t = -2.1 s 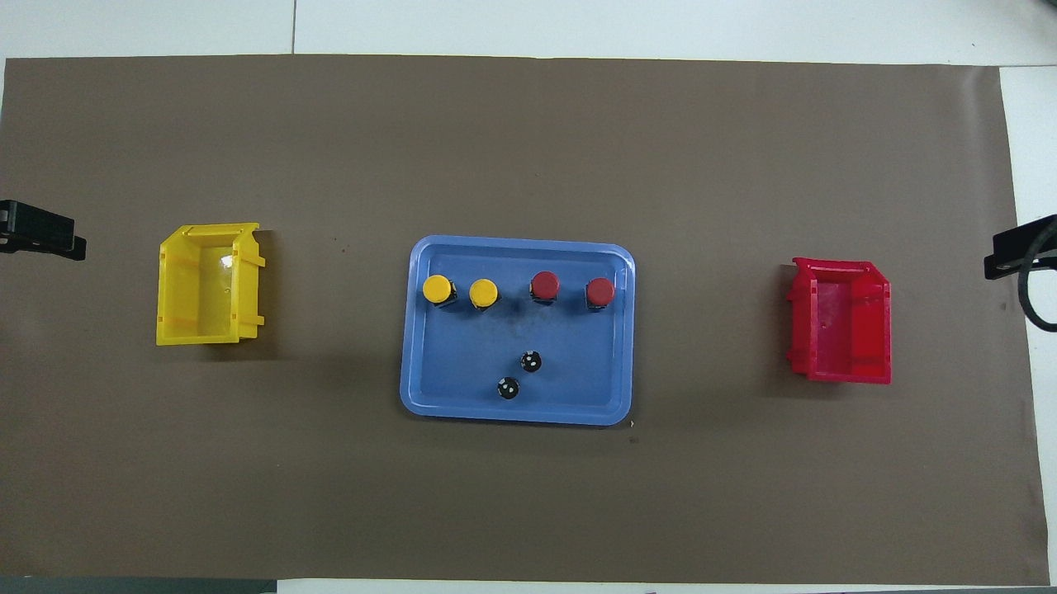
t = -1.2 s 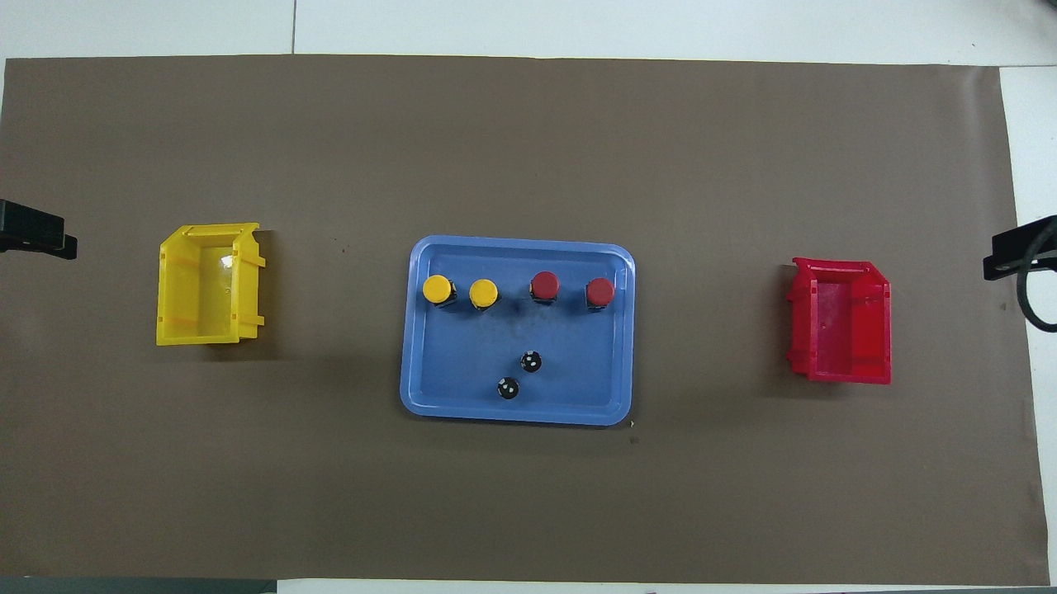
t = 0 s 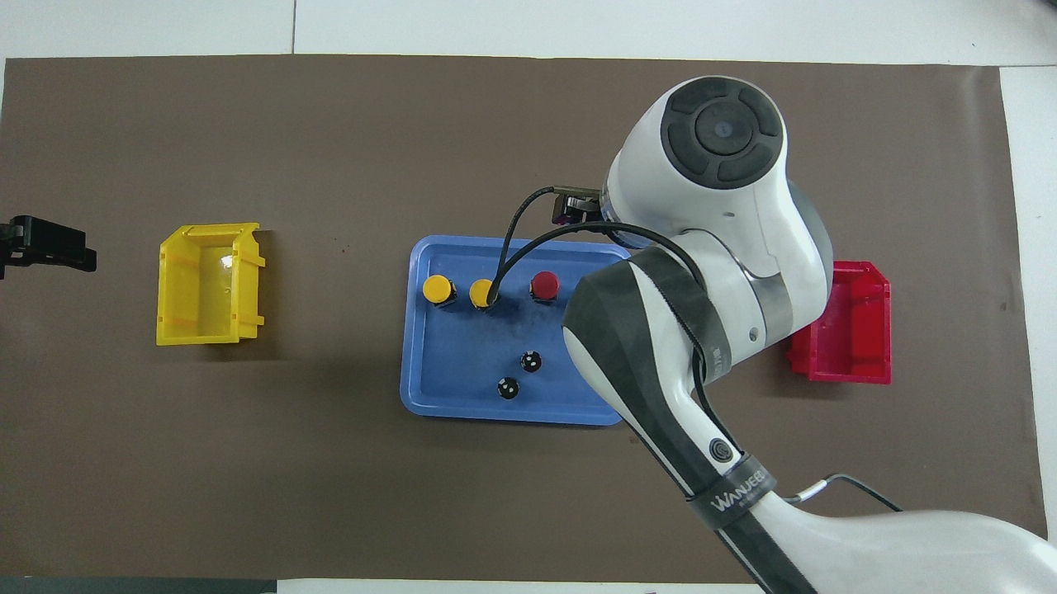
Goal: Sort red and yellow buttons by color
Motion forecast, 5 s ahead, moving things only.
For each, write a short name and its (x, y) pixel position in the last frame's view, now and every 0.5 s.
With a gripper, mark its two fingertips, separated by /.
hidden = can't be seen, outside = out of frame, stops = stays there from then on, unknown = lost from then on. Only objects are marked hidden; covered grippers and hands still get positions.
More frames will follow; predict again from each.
red button: hidden (600, 294) (600, 294) hidden hidden hidden hidden hidden (848, 259) (892, 306) (866, 325)
robot's left gripper: (84, 259)/outside (82, 264)/outside (76, 267)/outside (75, 266)/outside (76, 268)/outside (74, 263)/outside (99, 261)/(13, 268) (139, 249)/(55, 259) (386, 270)/(316, 276) (447, 274)/(398, 285) (450, 279)/(404, 289)
robot's right gripper: (651, 235)/(580, 222) (649, 278)/(584, 269) (635, 276)/(574, 271) (632, 286)/(573, 281) (630, 292)/(579, 288) (629, 294)/(580, 290) (610, 299)/(586, 298) (666, 249)/(642, 247) (891, 284)/(864, 284) (888, 319)/(864, 320) (866, 332)/(843, 333)

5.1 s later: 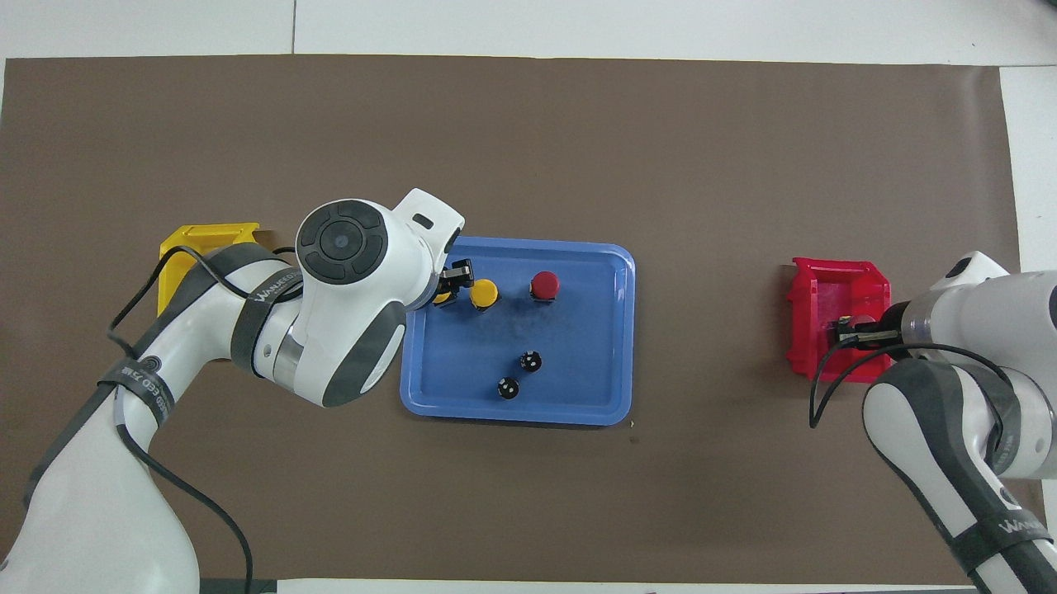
red button: (859, 330) (844, 336) (839, 340) (839, 340) (839, 340) (839, 340) (839, 340) (839, 340) (839, 340) (839, 340) hidden
yellow button: (438, 290) (438, 290) (435, 295) (315, 285) (189, 278) (169, 285) (197, 302) (203, 305) (203, 305) (203, 305) hidden
robot's left gripper: (451, 282)/(405, 292) (447, 285)/(418, 292) (440, 288)/(413, 296) (296, 262)/(265, 270) (157, 270)/(125, 273) (166, 274)/(136, 276) (196, 296)/(168, 297) (206, 299)/(179, 300) (210, 296)/(168, 297) (230, 274)/(162, 272) (374, 269)/(308, 276)
robot's right gripper: (861, 336)/(838, 337) (854, 338)/(831, 340) (862, 337)/(825, 340) (890, 314)/(850, 317) (764, 222)/(712, 219) (585, 226)/(531, 221) (559, 262)/(513, 259) (567, 275)/(522, 272) (568, 282)/(525, 279) (559, 280)/(532, 279) (609, 245)/(580, 242)

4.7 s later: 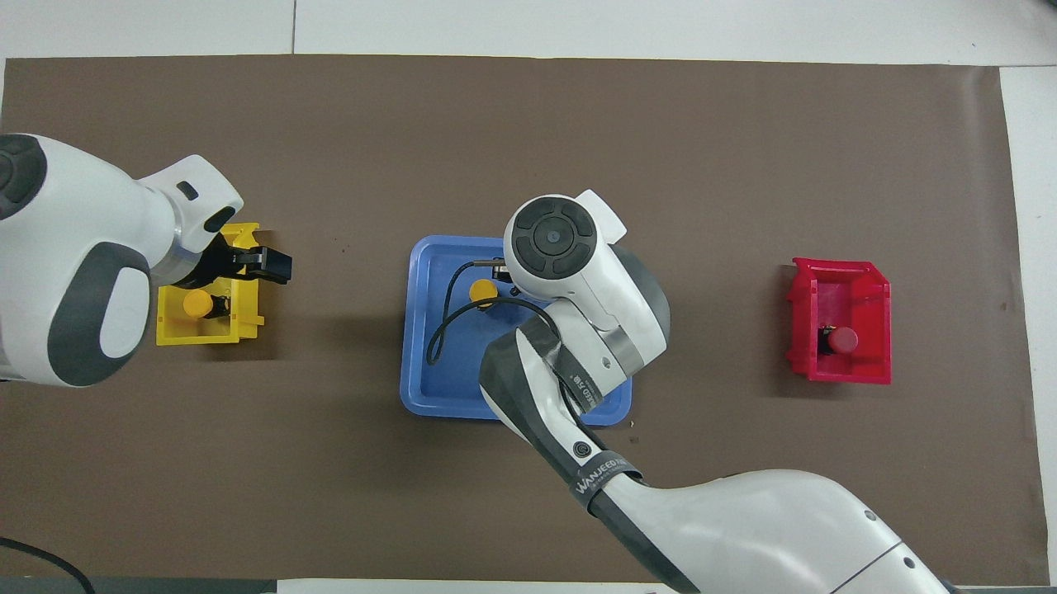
red button: hidden (712, 233) (863, 233) (870, 263) (861, 285) (848, 293) stops
yellow button: (484, 294) (484, 294) (484, 294) (484, 294) (484, 294) (444, 283) (313, 251) (179, 222) (182, 232) (183, 245) (201, 254)
robot's left gripper: (279, 273)/(211, 272) (423, 270)/(359, 279) (494, 280)/(433, 292) (503, 281)/(447, 294) (499, 281)/(457, 293) (489, 280)/(462, 289) (305, 227)/(273, 235) (187, 208)/(154, 211) (186, 219)/(155, 217) (196, 238)/(168, 233) (214, 250)/(188, 244)
robot's right gripper: (560, 276)/(532, 275) (723, 226)/(691, 223) (891, 224)/(859, 223) (886, 273)/(856, 273) (879, 281)/(849, 281) (867, 287)/(839, 287) (862, 290)/(834, 290) (865, 290)/(830, 290) (879, 281)/(838, 280) (985, 244)/(911, 243) outside/(993, 254)

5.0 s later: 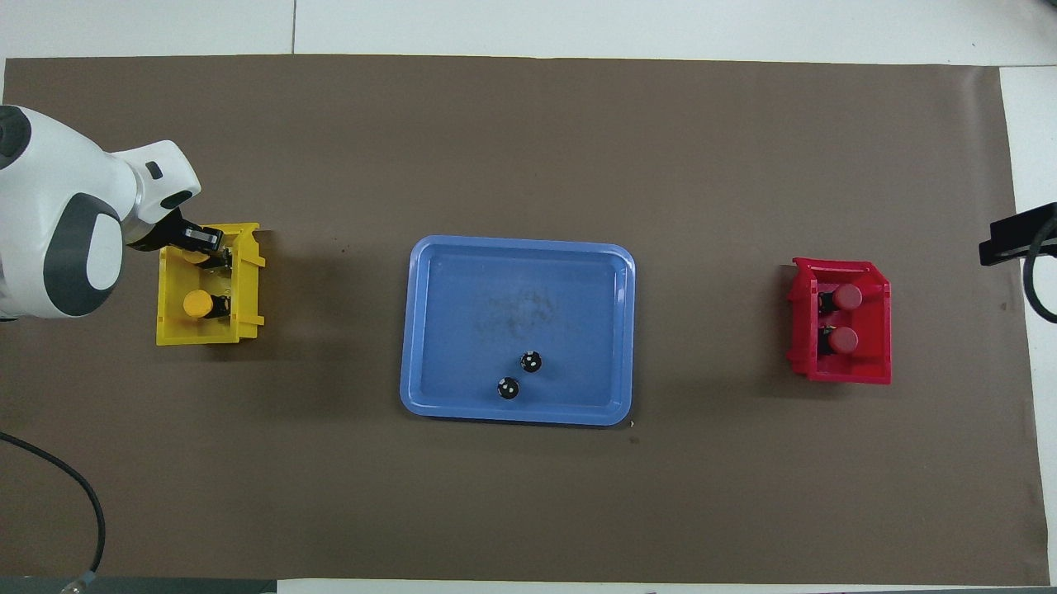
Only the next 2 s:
robot's left gripper: (214, 249)/(188, 244) (219, 252)/(183, 245) (211, 249)/(172, 241) (148, 246)/(71, 231) (90, 263)/(3, 251)

